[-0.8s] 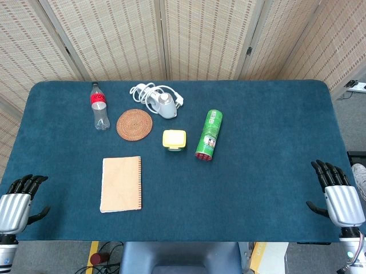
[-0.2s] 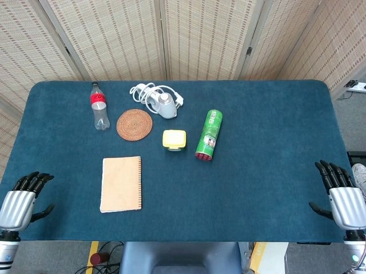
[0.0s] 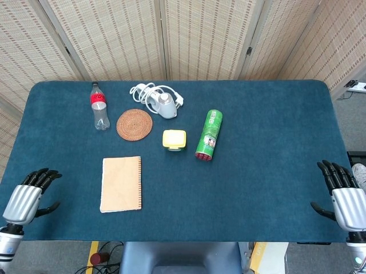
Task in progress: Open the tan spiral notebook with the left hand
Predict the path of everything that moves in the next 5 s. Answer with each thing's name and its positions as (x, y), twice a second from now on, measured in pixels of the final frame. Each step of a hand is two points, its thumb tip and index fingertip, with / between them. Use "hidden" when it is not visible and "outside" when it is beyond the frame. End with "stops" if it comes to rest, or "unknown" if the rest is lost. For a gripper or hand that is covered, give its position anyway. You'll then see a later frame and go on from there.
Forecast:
tan spiral notebook: (121, 184) (121, 184) (121, 184) (121, 184) (121, 184) (127, 182) (136, 178) (142, 173) (145, 175) (133, 182) (139, 189)
left robot hand: (59, 203)/(62, 175) (77, 194)/(85, 172) (85, 193)/(95, 169) (92, 193)/(104, 168) (97, 195)/(109, 169) (107, 195)/(119, 169) (116, 192)/(127, 169) (125, 186)/(136, 170) (134, 180)/(141, 176) (128, 180)/(134, 181) (151, 199)/(157, 198)
right robot hand: (311, 203)/(318, 163) (313, 205)/(321, 164) (313, 206)/(320, 165) (313, 207)/(320, 166) (314, 208)/(322, 167) (315, 208)/(324, 167) (315, 208)/(324, 167) (316, 208)/(326, 167) (319, 209)/(329, 168) (318, 210)/(330, 170) (324, 214)/(338, 174)

